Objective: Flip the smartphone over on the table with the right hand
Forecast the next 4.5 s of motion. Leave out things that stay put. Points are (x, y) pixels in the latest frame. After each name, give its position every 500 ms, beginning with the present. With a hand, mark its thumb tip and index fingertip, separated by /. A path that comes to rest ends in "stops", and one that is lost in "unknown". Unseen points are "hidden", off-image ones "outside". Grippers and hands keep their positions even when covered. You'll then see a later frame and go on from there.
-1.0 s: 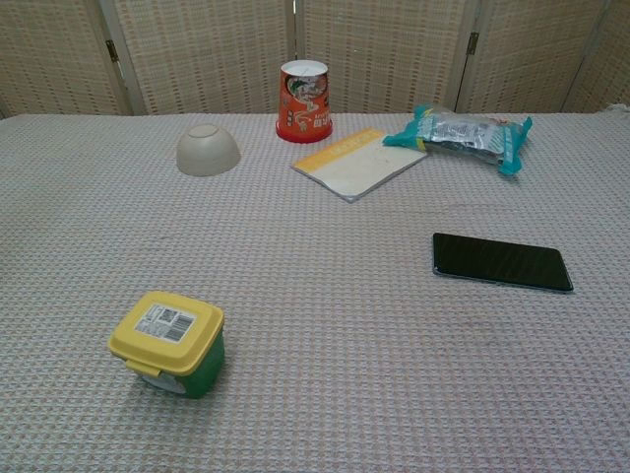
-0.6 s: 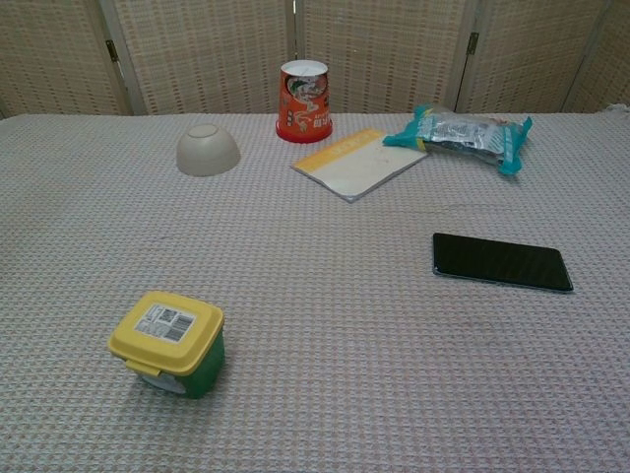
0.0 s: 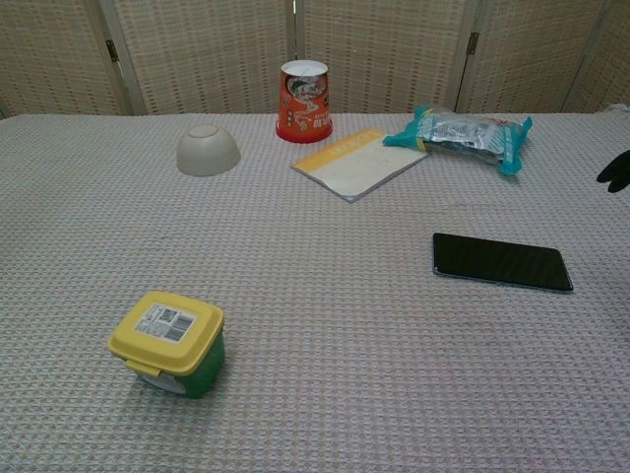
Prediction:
blue smartphone with black screen: (500, 262) (500, 262) (500, 261) (499, 260) (501, 257) (497, 273) (486, 248) (477, 250) stops
right robot hand: (628, 254)/(597, 180) (534, 283)/(497, 217) (502, 284)/(472, 227) (495, 285)/(467, 232) (489, 271)/(464, 238) (483, 281)/(455, 262) (472, 246)/(446, 228) (479, 209)/(456, 200) (534, 185)/(507, 154) outside

